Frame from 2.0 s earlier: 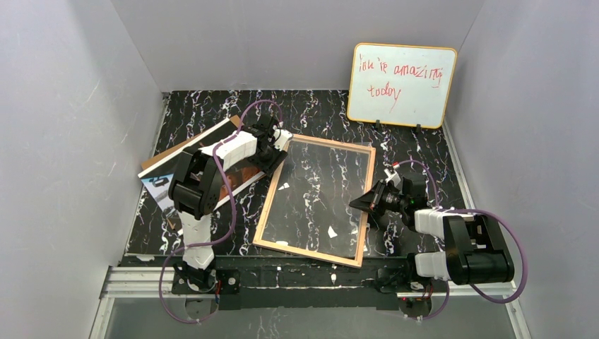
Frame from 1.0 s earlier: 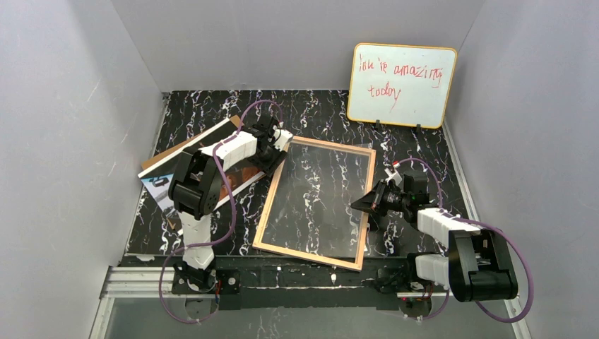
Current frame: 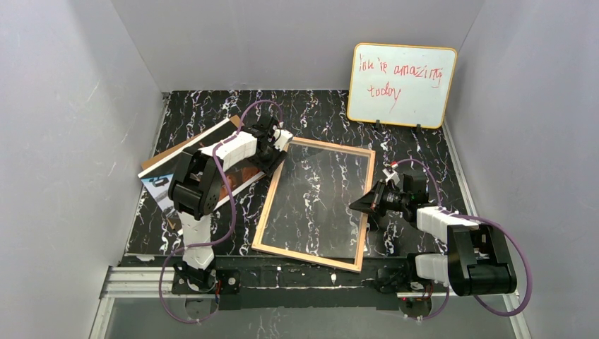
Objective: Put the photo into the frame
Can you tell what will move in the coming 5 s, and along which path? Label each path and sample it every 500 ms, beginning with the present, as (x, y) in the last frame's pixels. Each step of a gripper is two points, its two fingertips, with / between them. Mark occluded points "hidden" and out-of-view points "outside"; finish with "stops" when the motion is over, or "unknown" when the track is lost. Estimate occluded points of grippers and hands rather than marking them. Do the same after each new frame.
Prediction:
robot's right gripper: (350, 206)/(350, 206) (351, 206)/(351, 206) (351, 209)/(351, 209) (350, 207)/(350, 207) (350, 210)/(350, 210) (348, 204)/(348, 204) (350, 208)/(350, 208) (351, 214)/(351, 214) (352, 217)/(352, 217) (351, 211)/(351, 211) (344, 192)/(344, 192)

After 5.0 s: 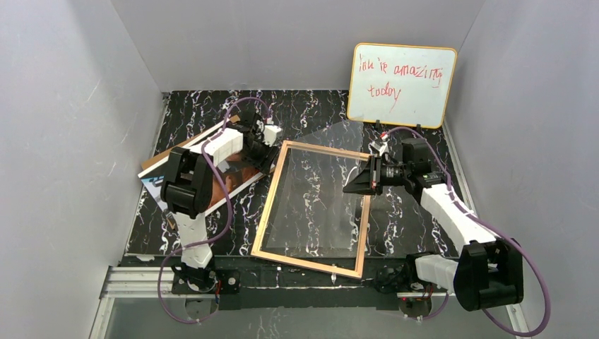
clear plastic sheet: (314, 190) (309, 182) (311, 207) (313, 204) (314, 204) (316, 205) (316, 202) stops
robot's left gripper: (258, 168)/(268, 174) (239, 171)/(250, 174) (241, 172)/(252, 176) (246, 171)/(256, 175) (247, 171)/(257, 175) (250, 170)/(260, 175) (251, 170)/(261, 174) (257, 168)/(267, 173) stops
robot's right gripper: (344, 190)/(344, 190) (337, 175)/(337, 175) (340, 215)/(340, 215) (346, 213)/(346, 213) (347, 213)/(347, 213) (348, 216)/(348, 216) (351, 213)/(351, 213) (348, 211)/(348, 211) (346, 207)/(346, 207) stops

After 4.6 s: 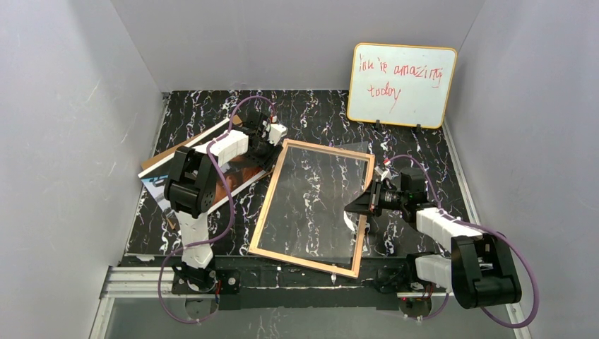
wooden picture frame: (315, 206) (315, 206) (315, 206) (315, 206) (315, 206) (315, 204) (315, 203) (315, 197) (315, 186) (308, 183) (290, 180)
clear plastic sheet: (314, 200) (314, 199) (314, 203) (314, 204) (314, 204) (314, 203) (314, 202) (315, 196) (315, 186) (308, 183) (290, 180)
white-bordered photo print: (206, 173) (206, 173) (206, 173) (206, 173) (206, 173) (205, 173) (204, 173) (202, 172) (199, 170) (199, 167) (197, 161)
brown backing board: (205, 170) (205, 170) (205, 170) (205, 170) (205, 170) (204, 170) (204, 170) (201, 169) (198, 167) (197, 165) (194, 158)
robot's left gripper: (262, 166)/(271, 172) (262, 167)/(271, 172) (262, 166)/(270, 172) (262, 166)/(270, 172) (262, 167)/(270, 172) (262, 167)/(270, 172) (262, 167)/(270, 172) (260, 163)/(269, 169) (256, 159)/(266, 165) (193, 132)/(206, 136) (186, 154)/(197, 159)
robot's right gripper: (345, 207)/(345, 207) (344, 208)/(344, 208) (346, 211)/(347, 212) (341, 205)/(351, 211) (343, 210)/(358, 214) (349, 208)/(370, 211) (350, 193)/(368, 202) (347, 180)/(364, 190) (345, 164)/(363, 172) (334, 159)/(354, 165) (333, 166)/(355, 172)

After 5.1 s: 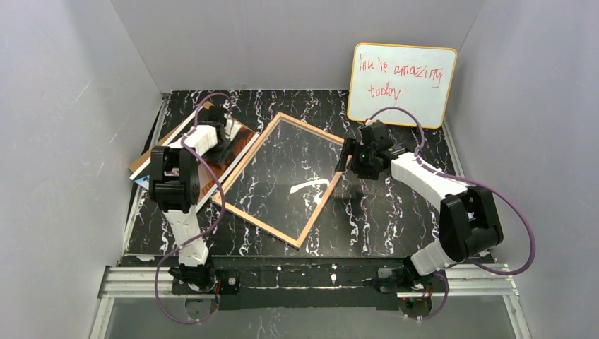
wooden picture frame: (285, 179) (294, 182) (304, 185) (312, 187) stops
clear plastic sheet: (285, 179) (294, 182) (304, 185) (312, 187) stops
robot's left gripper: (202, 156)/(213, 162) (214, 165)/(224, 172) (231, 180)/(240, 190) (239, 173)/(249, 183) (158, 127)/(168, 130) (142, 121)/(150, 125) (153, 137)/(160, 141) (158, 154)/(166, 158) (155, 135)/(163, 136) (154, 157)/(160, 158) (169, 171)/(175, 173)
robot's right gripper: (336, 168)/(358, 175) (344, 169)/(366, 177) (354, 166)/(375, 176) (348, 159)/(369, 169) (323, 167)/(343, 174) (320, 178)/(340, 183) (323, 177)/(342, 183) (325, 177)/(344, 183) (324, 180)/(342, 185) (323, 180)/(341, 186) (319, 182)/(338, 187)

